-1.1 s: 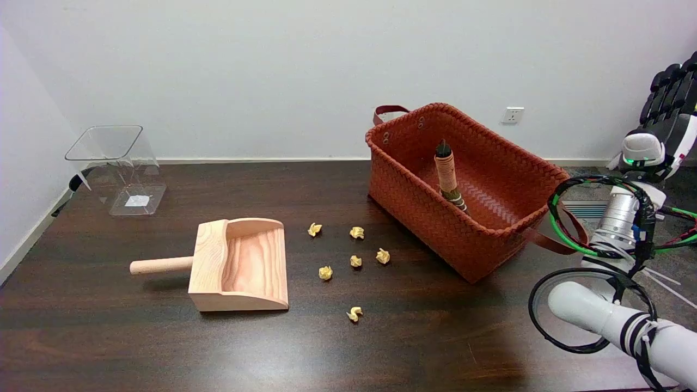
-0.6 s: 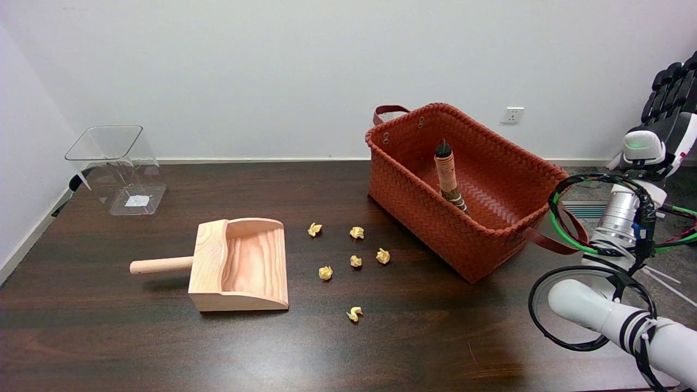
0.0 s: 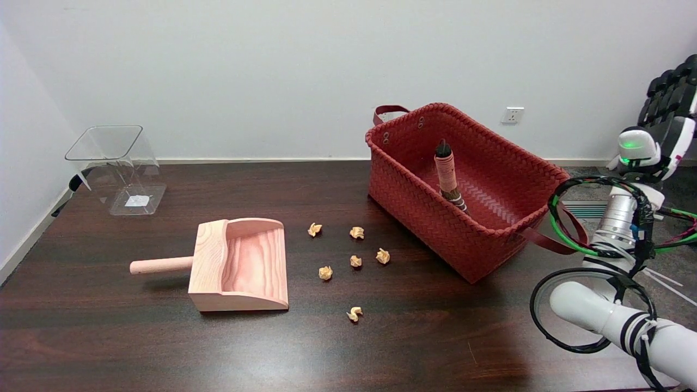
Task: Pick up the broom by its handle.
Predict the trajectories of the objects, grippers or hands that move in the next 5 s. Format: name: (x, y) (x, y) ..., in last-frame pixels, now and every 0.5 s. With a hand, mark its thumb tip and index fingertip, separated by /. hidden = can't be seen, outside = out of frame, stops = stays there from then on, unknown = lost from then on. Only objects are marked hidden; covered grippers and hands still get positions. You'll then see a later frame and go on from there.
white and black robot hand: (626, 140)/(656, 83) (579, 141)/(615, 89) (525, 166)/(549, 97) (515, 176)/(519, 88) (519, 166)/(531, 77) (525, 167)/(546, 78) (516, 177)/(532, 87) (487, 193)/(498, 100) (462, 204)/(469, 104) (439, 213)/(445, 107) (423, 216)/(430, 128)

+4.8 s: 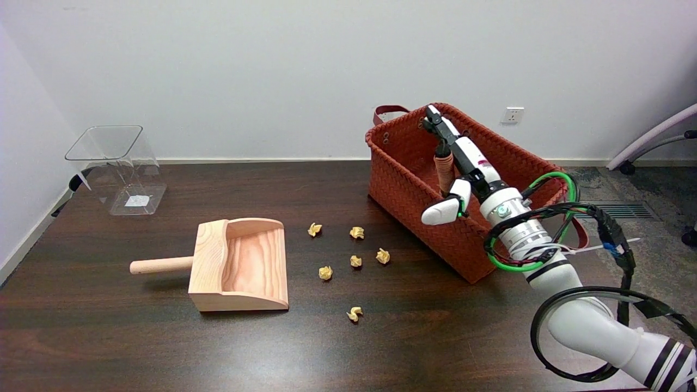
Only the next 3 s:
small hand broom with wrapped handle: (456, 204) (460, 208) (466, 205) (473, 194) (481, 180) (488, 158) (489, 132)
white and black robot hand: (425, 219)/(430, 109) (419, 213)/(429, 157) (422, 202)/(436, 174) (430, 181)/(448, 163) (437, 146)/(460, 141) (450, 108)/(468, 112) (452, 75)/(469, 80)

